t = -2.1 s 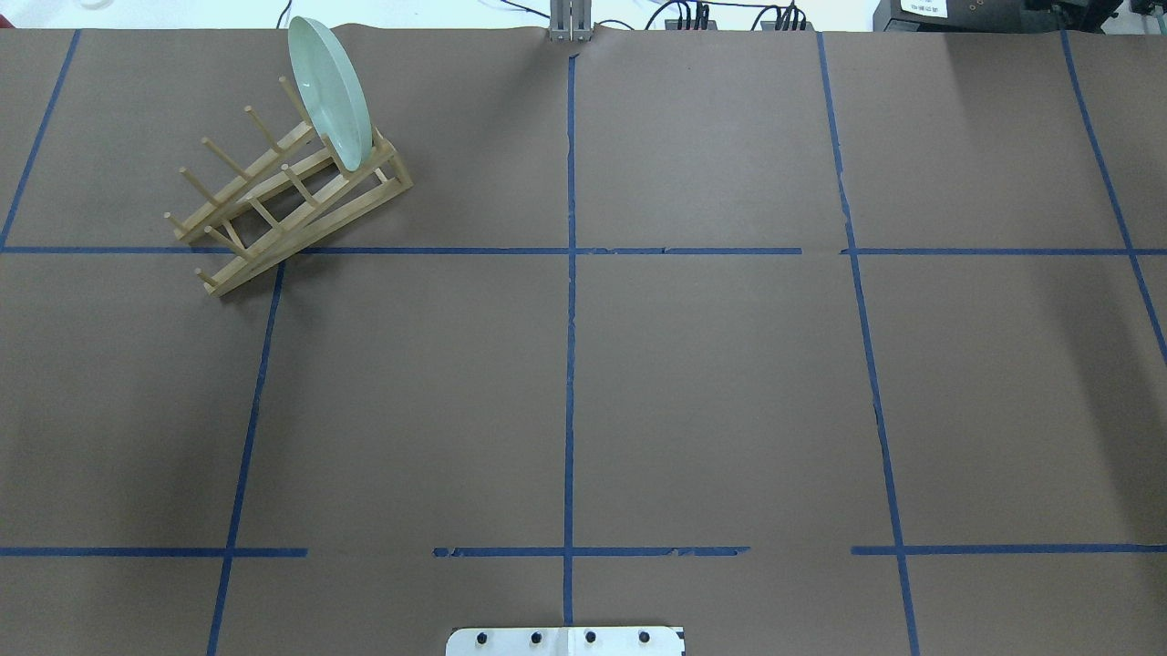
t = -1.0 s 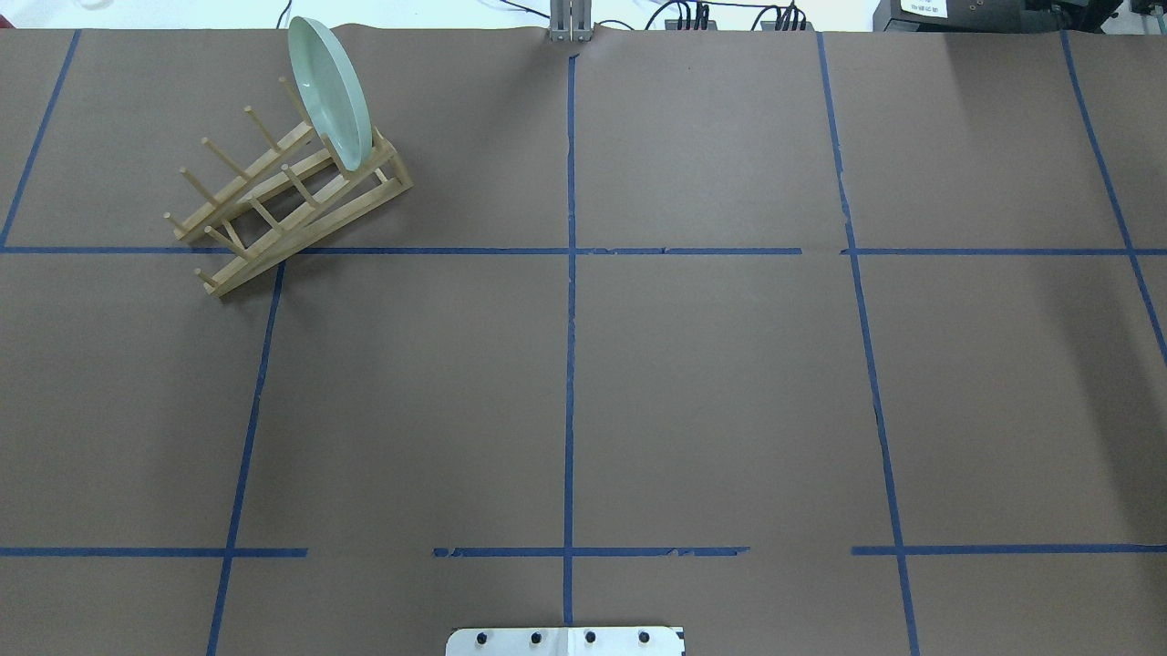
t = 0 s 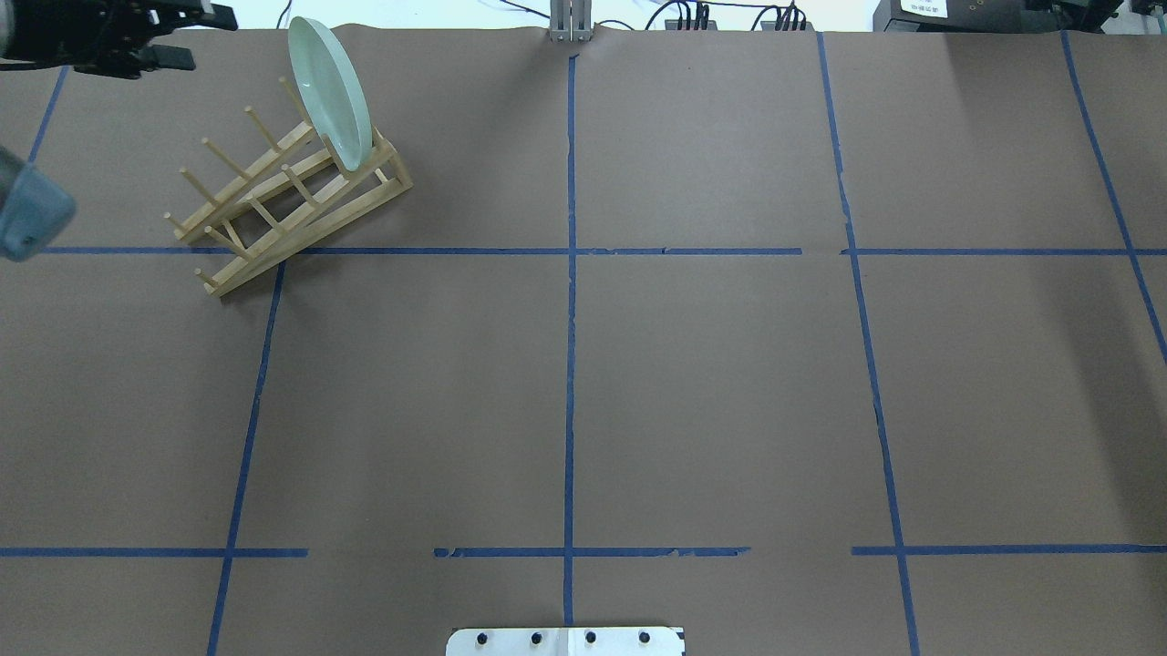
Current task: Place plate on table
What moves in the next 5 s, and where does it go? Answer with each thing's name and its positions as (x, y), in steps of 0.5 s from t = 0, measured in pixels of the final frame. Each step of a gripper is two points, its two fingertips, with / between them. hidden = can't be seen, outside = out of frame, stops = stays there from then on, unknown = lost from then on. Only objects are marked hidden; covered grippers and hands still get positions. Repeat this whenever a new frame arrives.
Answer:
pale green plate: (330, 93) (330, 93) (330, 93) (330, 93) (330, 93) (333, 91) (337, 87) (338, 88) (339, 90) (334, 86) (299, 57)
robot's left gripper: (197, 60)/(237, 24) (315, 74)/(348, 20) (324, 69)/(355, 22) (309, 39)/(327, 11) (308, 31)/(319, 15) (319, 28)/(334, 7) (333, 27)/(346, 9) (339, 35)/(352, 17) (347, 38)/(355, 27) (344, 30)/(345, 28) outside

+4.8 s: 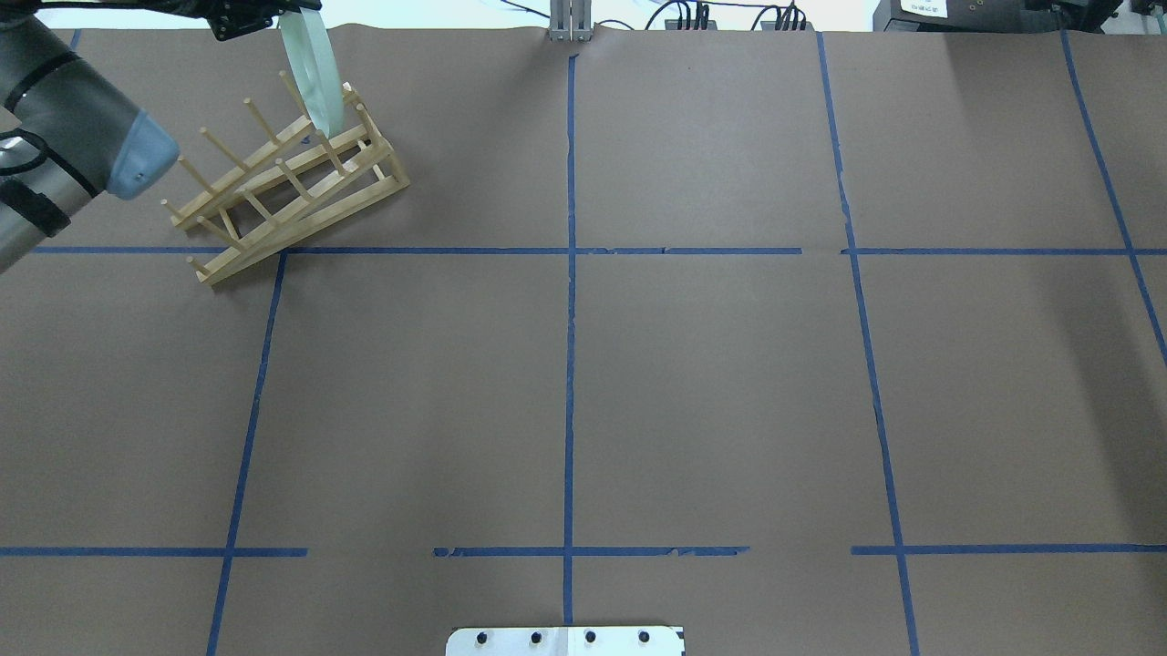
pale green plate: (312, 66) (282, 46) (261, 15) (282, 42) (362, 133) (391, 255) (396, 301) (401, 343) (399, 357) stops
robot's left gripper: (319, 9)/(321, 7) outside outside outside (425, 94)/(429, 93) (457, 248)/(460, 248) (463, 336)/(465, 338) (462, 379)/(465, 380) (450, 338)/(497, 363) (383, 188)/(458, 228) (200, 81)/(267, 128)

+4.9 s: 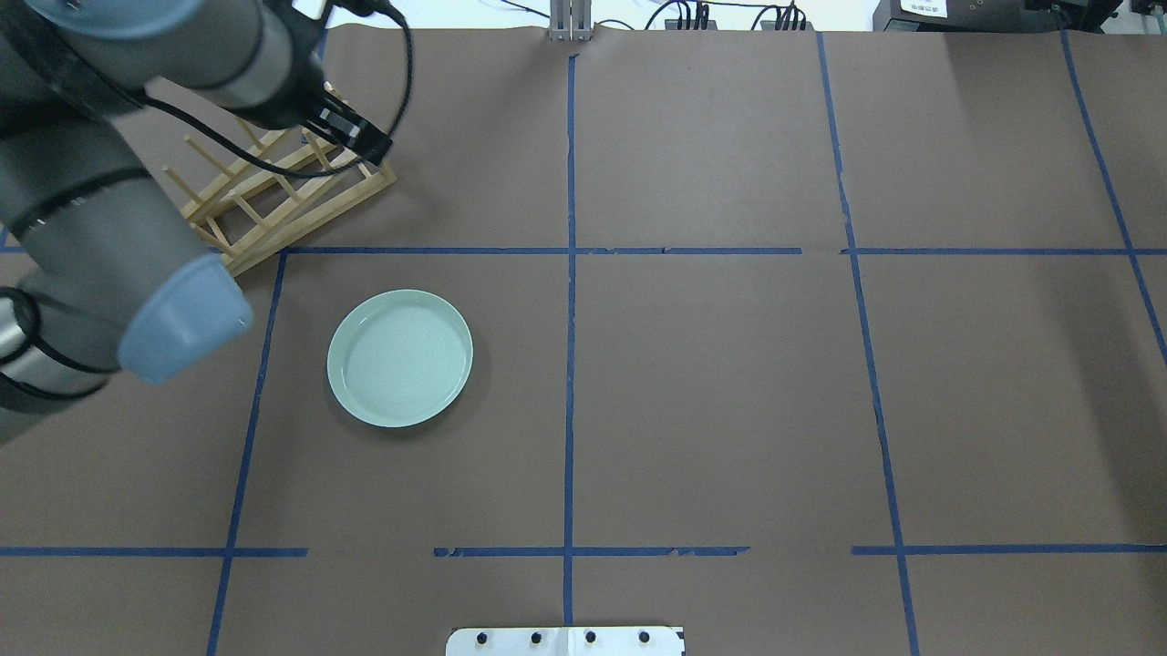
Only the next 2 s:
robot's left gripper: (231, 83)/(300, 131) outside/(47, 159) outside outside outside

